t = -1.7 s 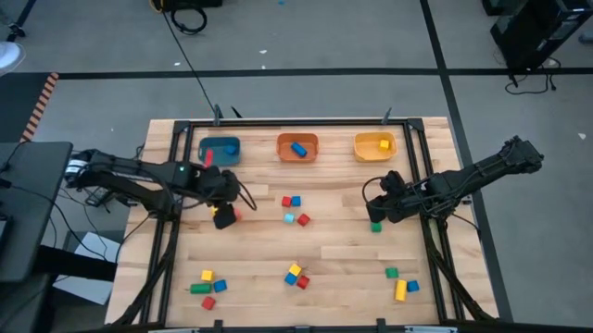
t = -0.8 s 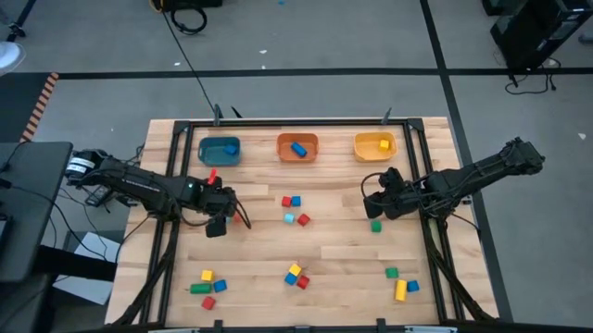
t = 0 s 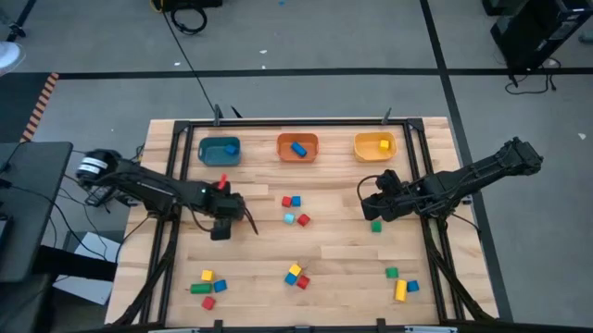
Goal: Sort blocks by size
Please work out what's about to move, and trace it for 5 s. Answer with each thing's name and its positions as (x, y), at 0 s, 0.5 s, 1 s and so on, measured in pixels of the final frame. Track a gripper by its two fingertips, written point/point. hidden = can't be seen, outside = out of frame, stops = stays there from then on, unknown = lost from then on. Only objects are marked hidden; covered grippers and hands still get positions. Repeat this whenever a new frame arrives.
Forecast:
robot's left gripper: (230, 207)/(230, 221) (229, 207)/(229, 221) (229, 207)/(229, 217) (229, 208)/(229, 217) (228, 205)/(229, 214) (232, 193)/(234, 203) (238, 162)/(241, 172) (218, 141)/(225, 146) (213, 141)/(223, 145) (217, 135)/(227, 140) (237, 153)/(246, 160)

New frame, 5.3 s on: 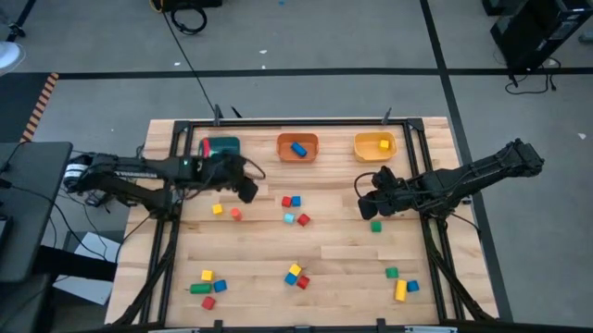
robot's left gripper: (245, 172)/(254, 180) (248, 204)/(254, 210) (242, 230)/(246, 238) (253, 243)/(256, 250) (254, 245)/(256, 253) (250, 250)/(252, 259) (250, 256)/(251, 264) (253, 245)/(253, 253) (250, 224)/(249, 232) (252, 210)/(252, 218) (257, 194)/(257, 202)
robot's right gripper: (361, 199)/(367, 195) (357, 206)/(362, 199) (338, 228)/(340, 215) (315, 235)/(315, 220) (297, 214)/(298, 200) (296, 207)/(296, 194) (296, 208)/(296, 195) (296, 206)/(297, 199) (300, 196)/(302, 188) (323, 146)/(327, 140) (364, 140)/(371, 137)

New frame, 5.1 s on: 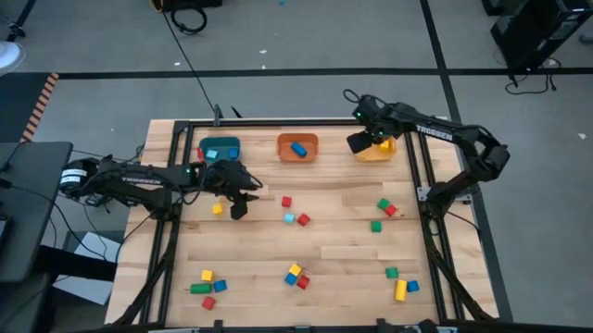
robot's left gripper: (258, 190)/(259, 198) (259, 183)/(260, 191) (259, 187)/(261, 194) (258, 200)/(256, 208) (255, 208)/(253, 216) (255, 210)/(253, 218) (255, 211)/(252, 219) (256, 210)/(253, 218) (260, 204)/(258, 212) (262, 193)/(263, 201) (262, 191)/(263, 200)
robot's right gripper: (364, 143)/(371, 140) (362, 145)/(371, 142) (352, 154)/(361, 149) (331, 211)/(336, 201) (310, 274)/(315, 258) (299, 274)/(304, 258) (300, 269)/(302, 260) (317, 255)/(319, 247) (318, 193)/(321, 187) (295, 151)/(298, 145) (295, 153)/(298, 146)

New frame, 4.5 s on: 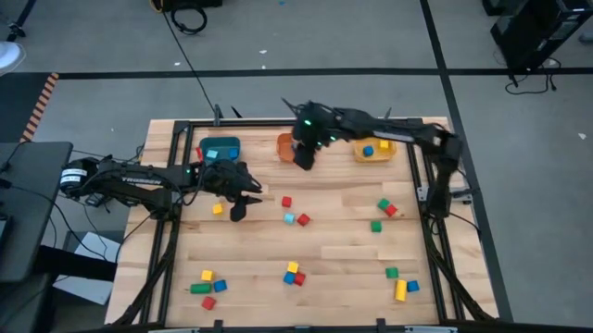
robot's left gripper: (262, 193)/(263, 201) (262, 191)/(263, 200) (263, 193)/(263, 201) (259, 198)/(259, 206) (248, 175)/(251, 184) (233, 197)/(240, 202) (219, 239)/(222, 248) (205, 250)/(211, 256) (204, 255)/(212, 259) (201, 271)/(210, 274) (205, 273)/(213, 276)
robot's right gripper: (295, 151)/(298, 145) (295, 153)/(298, 146) (302, 151)/(307, 143) (319, 183)/(325, 177) (349, 210)/(355, 206) (363, 210)/(369, 204) (361, 211)/(366, 204) (351, 210)/(356, 204) stops

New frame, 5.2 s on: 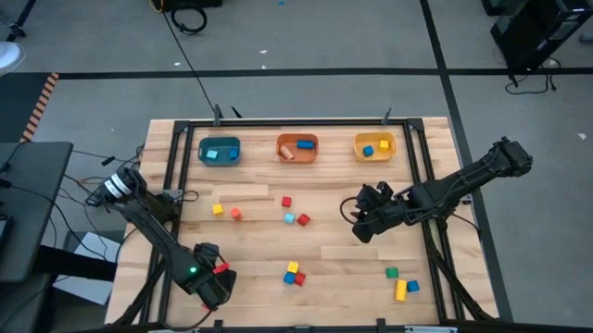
yellow cube: hidden hidden hidden hidden hidden hidden hidden (305, 166) (300, 158) (306, 154) (333, 143)
robot's left gripper: (204, 274)/(215, 277) (202, 273)/(217, 278) (200, 273)/(216, 276) (204, 272)/(212, 273) (226, 258)/(234, 258) (280, 217)/(286, 219) (309, 173)/(311, 174) (307, 168)/(307, 168) (303, 160)/(302, 159) (303, 157)/(303, 157) (307, 129)/(308, 135)
robot's right gripper: (352, 215)/(356, 208) (351, 215)/(355, 208) (350, 214)/(354, 208) (350, 213)/(354, 206) (353, 210)/(356, 203) (344, 209)/(349, 199) (320, 198)/(327, 180) (305, 177)/(314, 158) (294, 166)/(300, 155) (297, 160)/(302, 152) (332, 144)/(339, 139)

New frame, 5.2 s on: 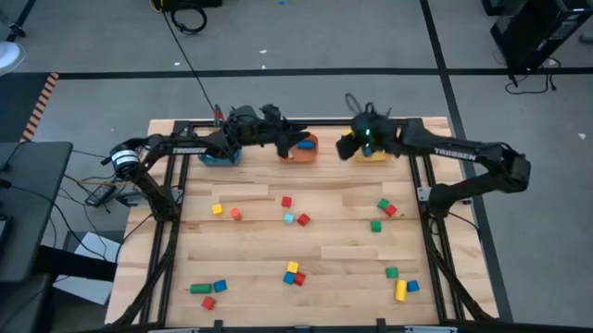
yellow cube: (347, 134) hidden hidden (362, 150) stops
robot's left gripper: (307, 126)/(310, 133) (310, 130)/(316, 138) (297, 144)/(307, 149) (291, 164)/(301, 171) (290, 170)/(299, 179) (290, 188)/(299, 199) (288, 215)/(299, 223) (284, 248)/(297, 254) (288, 264)/(300, 271) (286, 275)/(298, 282) (285, 276)/(297, 283)
robot's right gripper: (343, 137)/(349, 134) (363, 144)/(370, 141) (362, 141)/(371, 136) (367, 146)/(376, 141) (373, 163)/(382, 160) (375, 196)/(382, 192) (383, 215)/(389, 210) (391, 233)/(396, 226) stops

